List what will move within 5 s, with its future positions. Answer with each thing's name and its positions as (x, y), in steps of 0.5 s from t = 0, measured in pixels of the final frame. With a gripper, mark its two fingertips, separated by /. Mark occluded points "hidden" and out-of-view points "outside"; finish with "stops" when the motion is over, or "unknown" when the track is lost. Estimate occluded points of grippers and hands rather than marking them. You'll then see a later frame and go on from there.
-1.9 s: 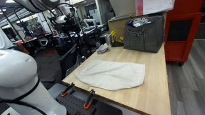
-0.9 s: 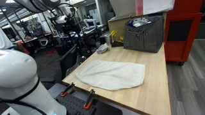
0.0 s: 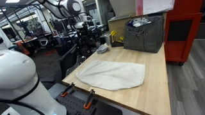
gripper: (91, 42)/(83, 42) (96, 48)/(89, 49) (96, 49)/(89, 50) (96, 55)/(89, 54) (96, 57)/(90, 56) (98, 60)/(92, 59) (96, 61)/(92, 60) (96, 61)/(94, 60) (95, 61)/(95, 61) (98, 58)/(98, 58) (104, 58)/(104, 58)

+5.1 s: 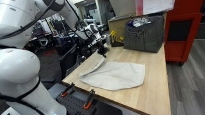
cream printed towel: (114, 75) (116, 75) (117, 75) (119, 75) (120, 75) (120, 75) (120, 75) (120, 75) (120, 75) (122, 75) (125, 75)
gripper: (106, 58)/(105, 58) (115, 58)/(114, 58) (121, 59)/(121, 60) (126, 58)/(126, 58) (130, 55)/(129, 56) (129, 57)/(129, 57) (130, 58)/(130, 58) (128, 57)/(128, 57) (128, 57)/(128, 57) (137, 52)/(137, 52) (140, 52)/(139, 53)

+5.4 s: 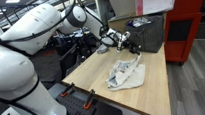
gripper: (142, 50)/(140, 54) (143, 52)/(138, 58) (139, 60)/(132, 63) (130, 69)/(123, 71) (123, 73)/(118, 74) (121, 75)/(119, 75) (122, 75)/(122, 75) (133, 81)/(133, 82) (135, 79)/(134, 82) (133, 69)/(130, 72) (133, 60)/(129, 61)

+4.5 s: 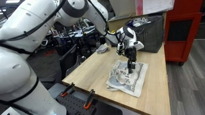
gripper: (133, 69)/(130, 73) (133, 60)/(130, 62) (129, 58)/(125, 58) (130, 61)/(127, 61) (130, 61)/(128, 60) (129, 62)/(127, 60) (131, 63)/(129, 62) (130, 67)/(128, 67) (129, 67)/(129, 67) (128, 59)/(128, 59) (125, 59)/(124, 59)

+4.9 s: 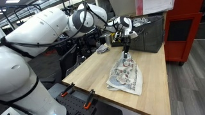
cream printed towel: (126, 75) (124, 77) (124, 81) (123, 84) (123, 85) stops
gripper: (125, 58)/(125, 59) (122, 61)/(122, 61) (120, 70)/(120, 70) (114, 80)/(113, 81) (116, 77)/(117, 77) (117, 74)/(120, 71) (116, 68)/(118, 63) (117, 67)/(117, 63) (121, 73)/(118, 68) (117, 74)/(113, 70) (113, 74)/(110, 70)

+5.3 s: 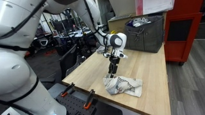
cream printed towel: (123, 85) (122, 86) (123, 82) (123, 75) (123, 66) (124, 63) (121, 60) (118, 61) stops
gripper: (112, 78)/(109, 75) (109, 81)/(108, 79) (111, 76)/(111, 76) (115, 60)/(114, 59) (115, 53)/(115, 52) (118, 52)/(117, 52) (116, 49)/(115, 49) (113, 46)/(111, 47) (118, 46)/(113, 47) (121, 52)/(116, 52) (119, 57)/(116, 56)

